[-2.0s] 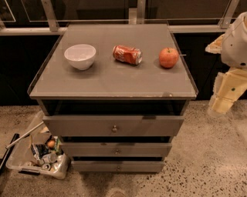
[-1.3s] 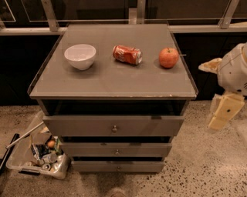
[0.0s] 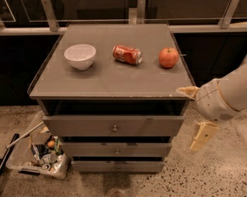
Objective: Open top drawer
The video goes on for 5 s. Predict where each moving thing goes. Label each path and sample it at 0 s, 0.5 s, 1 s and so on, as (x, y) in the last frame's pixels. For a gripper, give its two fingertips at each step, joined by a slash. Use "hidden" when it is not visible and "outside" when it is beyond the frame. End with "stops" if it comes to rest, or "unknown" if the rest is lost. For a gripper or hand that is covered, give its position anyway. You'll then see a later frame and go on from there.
robot gripper: (176, 90)/(192, 151) (169, 96)/(181, 155) (163, 102)/(171, 159) (158, 105)/(163, 160) (156, 104)/(159, 156) (153, 104)/(155, 153) (149, 106)/(151, 152) (148, 108)/(149, 148) (146, 112)/(145, 138) (144, 115)/(145, 133) (143, 118)/(144, 127)

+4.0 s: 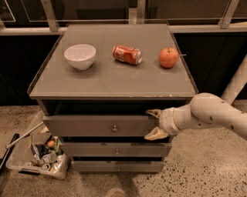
gray top drawer: (114, 119) (113, 121) (113, 123) (113, 123) (113, 123) (113, 123) (114, 122) (113, 124) (113, 126) stops
robot gripper: (146, 112)/(145, 138) (144, 115)/(145, 133) (143, 118)/(144, 127) (143, 119)/(144, 128) (143, 119)/(145, 134) (145, 117)/(146, 144) (150, 112)/(148, 155) (148, 117)/(147, 145) (148, 121)/(147, 140) (148, 123)/(148, 137) (148, 123)/(148, 137)

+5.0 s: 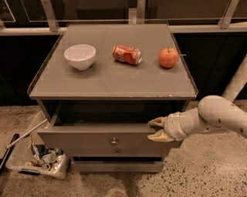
gray top drawer: (113, 128) (113, 129) (112, 132) (112, 134) (112, 139) (112, 142) (112, 143) (111, 144) (111, 147) (111, 149) (111, 151)
robot gripper: (148, 123)/(148, 137) (148, 125)/(149, 150) (151, 125)/(159, 175) (152, 134)/(156, 172) (152, 145)/(154, 160) (153, 136)/(163, 179) (154, 134)/(168, 190) (153, 140)/(167, 190) (151, 152)/(157, 182) (153, 156)/(161, 188) (155, 160)/(165, 193)

